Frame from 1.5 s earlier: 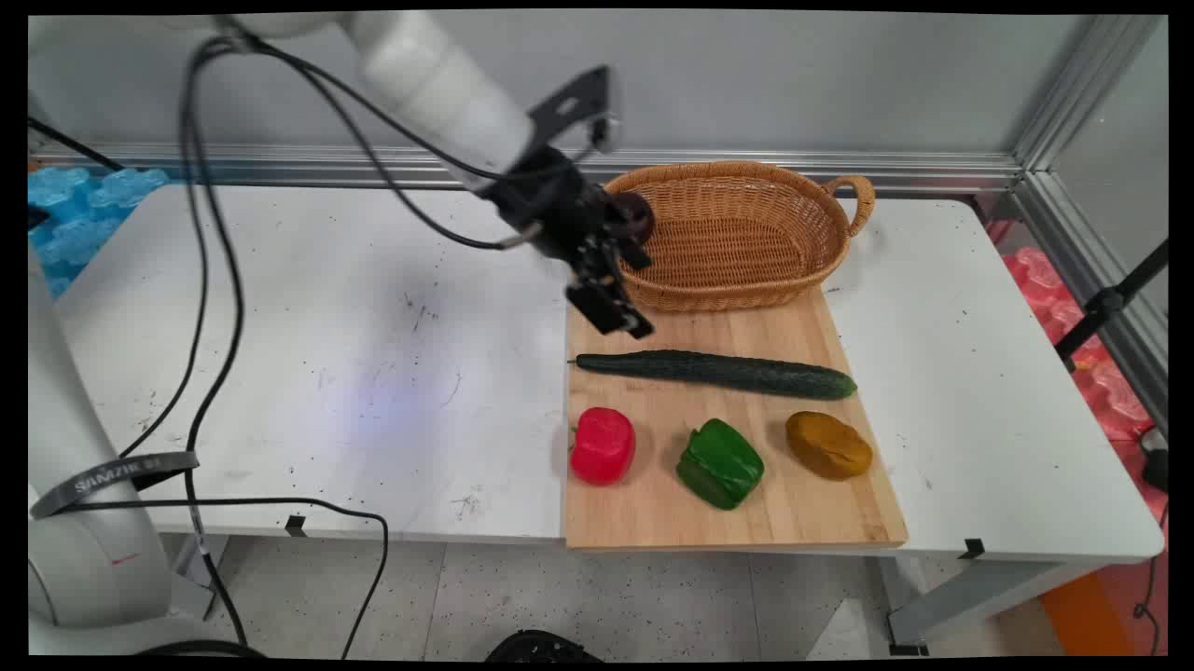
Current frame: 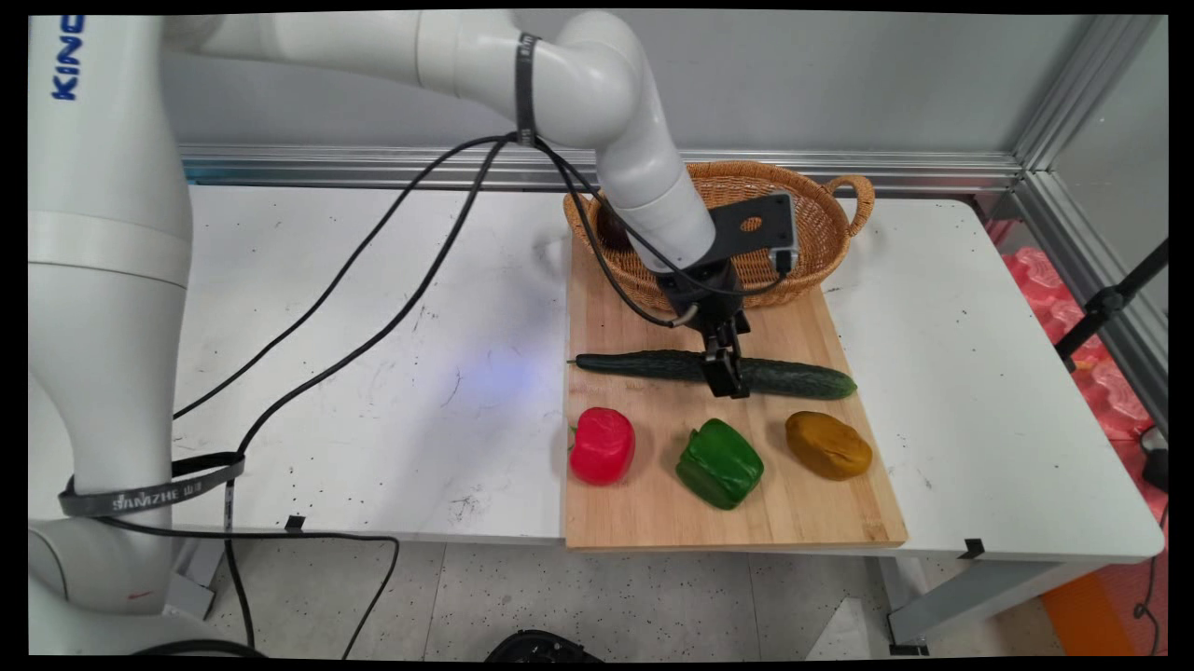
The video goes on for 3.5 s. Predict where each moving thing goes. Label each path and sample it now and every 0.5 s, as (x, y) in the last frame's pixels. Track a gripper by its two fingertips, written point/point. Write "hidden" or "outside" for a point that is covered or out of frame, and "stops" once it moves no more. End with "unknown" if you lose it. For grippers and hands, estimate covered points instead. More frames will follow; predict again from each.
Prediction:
long green cucumber: (718, 373) (718, 373) (729, 357) (738, 318) (741, 243) (736, 194) (721, 174) (706, 155)
robot gripper: (737, 397)/(728, 350) (733, 397)/(729, 357) (743, 376)/(739, 344) (752, 334)/(748, 305) (757, 258)/(753, 229) (752, 209)/(748, 180) (735, 190)/(733, 162) (718, 171)/(718, 144)

